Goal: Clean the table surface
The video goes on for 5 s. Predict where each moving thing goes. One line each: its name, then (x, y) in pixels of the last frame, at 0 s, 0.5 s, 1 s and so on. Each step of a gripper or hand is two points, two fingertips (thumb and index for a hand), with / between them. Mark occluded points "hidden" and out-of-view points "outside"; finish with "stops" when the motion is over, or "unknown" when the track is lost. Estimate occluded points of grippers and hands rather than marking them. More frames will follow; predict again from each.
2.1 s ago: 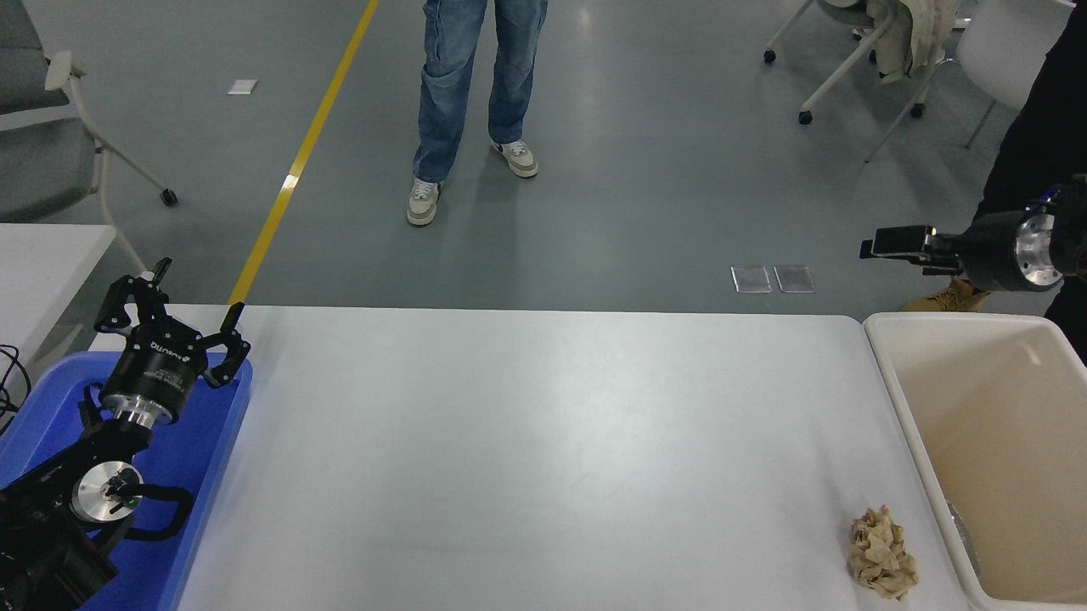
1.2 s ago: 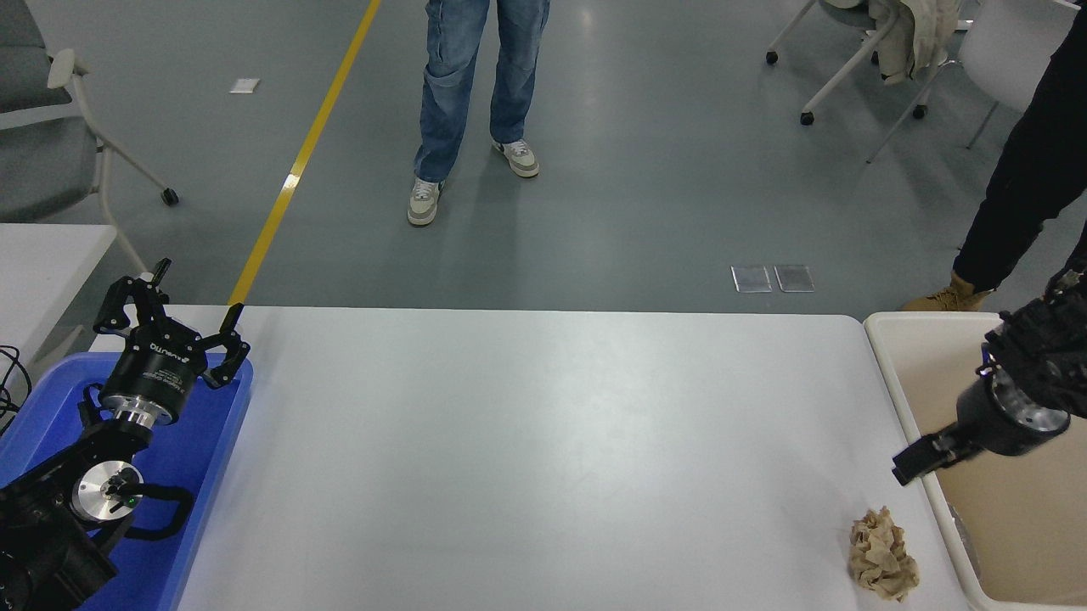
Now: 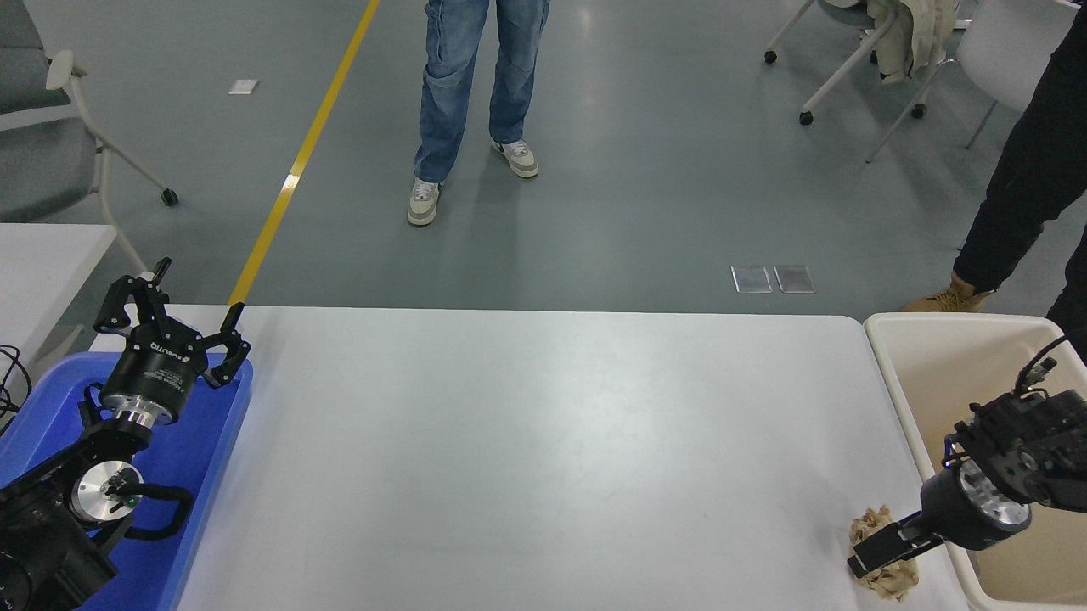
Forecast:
crumpled brown paper: (881, 553) (888, 560) (878, 558) (871, 515) (848, 443) (799, 327) (825, 210) (942, 199) (1047, 198) (1081, 232) (1082, 276)
robot's right gripper: (855, 576)/(906, 555) (852, 587)/(903, 567) (856, 583)/(868, 577) (868, 572)/(868, 572) (834, 478)/(834, 478) (770, 340)/(770, 340) (805, 196)/(805, 196) (940, 149)/(940, 149) (1063, 172)/(1063, 172) outside outside

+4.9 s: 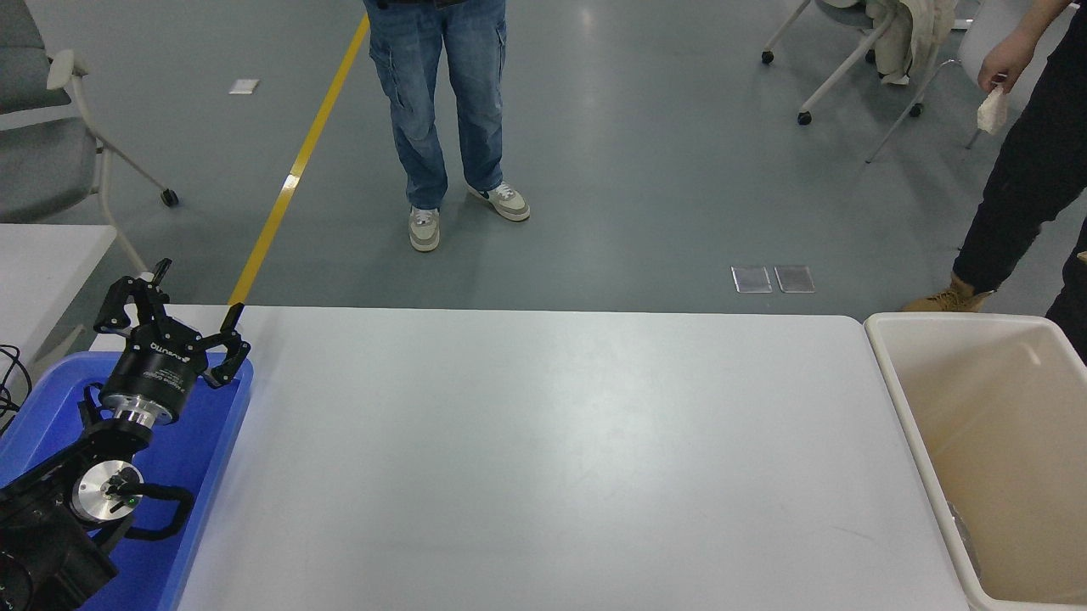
crumpled brown paper: (1085, 258) (1070, 349) (1038, 422) (1002, 458) (990, 472) hidden hidden hidden hidden hidden hidden
crumpled white tissue: (992, 110) (994, 110) (997, 105) (996, 103) (991, 107) (989, 110) (989, 112) (997, 116) (1014, 100) (1013, 97) (1003, 100)
human hand on the right: (983, 88)/(997, 92) (986, 88)/(999, 91) (988, 83)/(1002, 85) (988, 81)/(1001, 82) (982, 85)/(996, 86) (978, 88)/(993, 89) (979, 89)/(993, 92) (990, 92)/(1005, 94) (1009, 75)/(1025, 78) (1010, 72)/(1026, 75) (999, 76)/(1014, 78)
robot's right gripper: outside outside (1053, 417)/(1053, 417) (1010, 450)/(1010, 450) (1033, 426)/(1035, 487) (1038, 426)/(1041, 490) (1049, 340)/(1041, 403) outside/(1067, 244) outside/(1042, 117) (1028, 77)/(970, 140) (956, 151)/(907, 205)

